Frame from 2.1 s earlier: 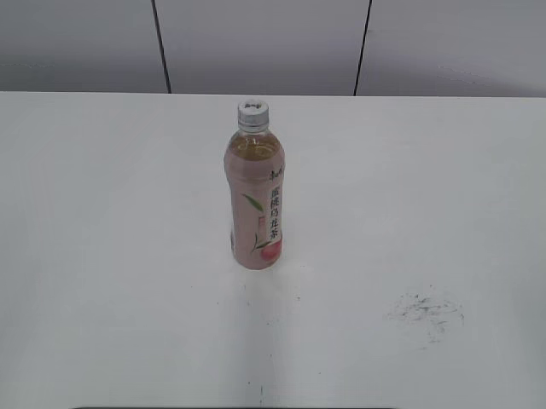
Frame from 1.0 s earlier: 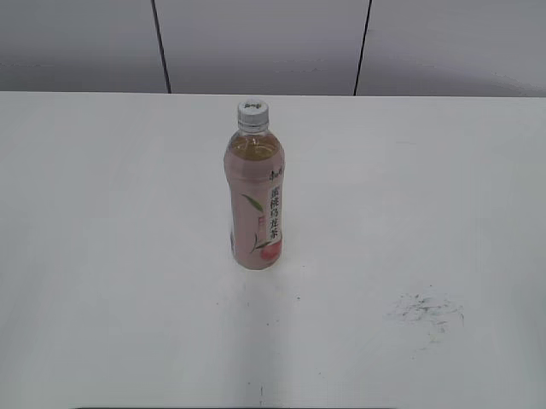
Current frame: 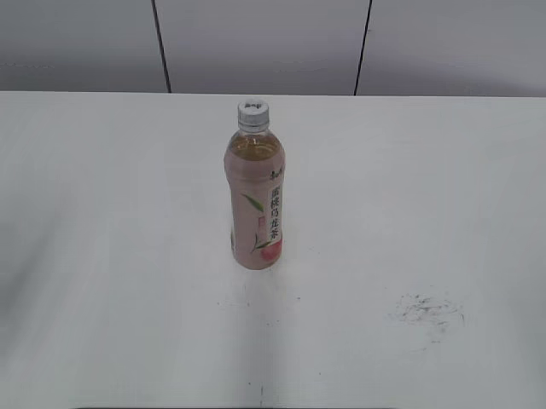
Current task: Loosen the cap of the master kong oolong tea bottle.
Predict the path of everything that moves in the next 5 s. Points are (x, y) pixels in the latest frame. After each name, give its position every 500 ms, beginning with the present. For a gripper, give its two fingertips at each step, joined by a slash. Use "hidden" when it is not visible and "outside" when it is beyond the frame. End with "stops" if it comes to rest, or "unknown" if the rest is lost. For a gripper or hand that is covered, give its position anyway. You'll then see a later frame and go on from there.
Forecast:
pink oolong tea bottle: (255, 193) (255, 193) (255, 193) (255, 193) (255, 193) (256, 193) (276, 205) (285, 211) (289, 215) stops
white bottle cap: (253, 112) (253, 112) (253, 112) (253, 112) (253, 112) (254, 111) (279, 123) (288, 130) (291, 135) stops
robot's left gripper: outside (84, 157)/(118, 173) (165, 206)/(196, 237) (222, 198)/(249, 228) (259, 169)/(288, 195) (265, 176)/(284, 192) (292, 190)/(310, 210) (298, 199)/(315, 220) (301, 203)/(318, 225) stops
robot's right gripper: outside outside outside outside outside outside outside outside (431, 133)/(464, 114) (286, 103)/(321, 81) (276, 126)/(310, 104)

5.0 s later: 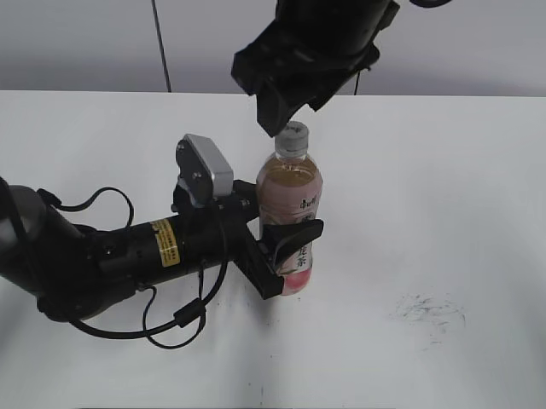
robot's right gripper: (274, 125)/(309, 104) (279, 140)/(303, 125) (275, 139)/(301, 133) (275, 143)/(295, 130) (291, 148)/(281, 126) (268, 122)/(296, 85) (257, 107)/(304, 98) (258, 130)/(301, 122) (273, 155)/(315, 147) (263, 130)/(306, 124) (275, 137)/(300, 131)

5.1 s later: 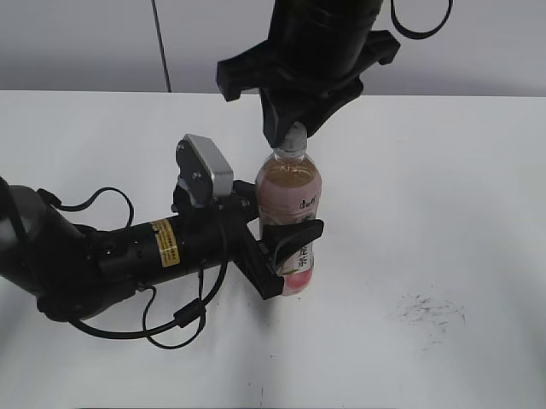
robot's right gripper: (275, 139)/(299, 130) (292, 144)/(285, 122) (269, 114)/(297, 75) (268, 137)/(320, 121) (280, 136)/(304, 129) (290, 141)/(297, 122) (296, 143)/(289, 117) (260, 102)/(314, 84) (254, 127)/(301, 116) (278, 144)/(306, 135) (293, 152)/(287, 129)

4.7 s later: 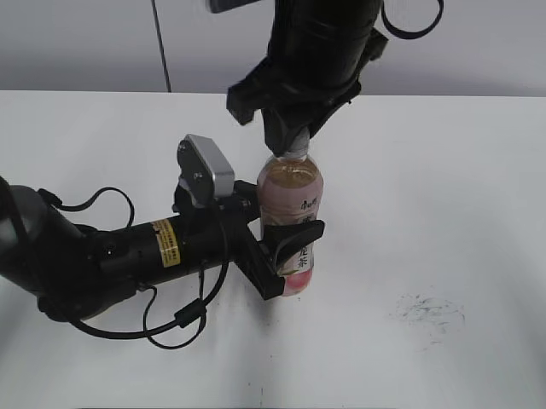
white bottle cap: (293, 135) (293, 135) (293, 135) (293, 135) (293, 135) (293, 135) (293, 135) (293, 135) (291, 134) (306, 104) (365, 180)
robot's right gripper: (283, 146)/(303, 132) (295, 152)/(286, 128) (271, 93)/(318, 67) (273, 146)/(323, 130) (288, 145)/(308, 132) (305, 148)/(294, 124) (250, 107)/(285, 73) (267, 145)/(314, 132) (295, 145)/(302, 124) (298, 136)/(296, 112) (449, 143)/(473, 136)

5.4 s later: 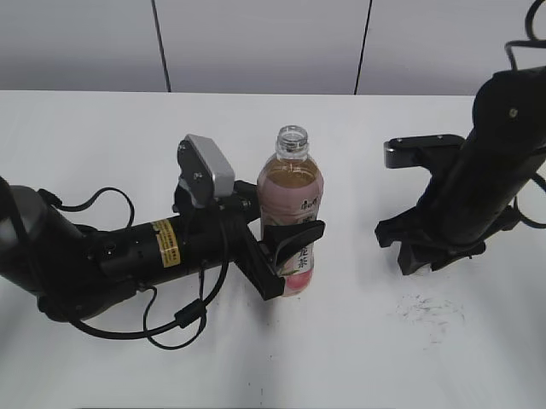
white bottle cap: (420, 264) (406, 277) stops
robot's left gripper: (302, 203)/(319, 225) (302, 202)/(319, 226) (297, 191)/(321, 225) (243, 198)/(267, 229) (120, 99)/(159, 112) (16, 102)/(62, 93) outside outside stops
robot's right gripper: (407, 269)/(428, 265) (385, 281)/(428, 275) (388, 263)/(432, 258) (391, 262)/(435, 257) (393, 265)/(438, 259) (404, 277)/(450, 269) (496, 294)/outside outside outside stops

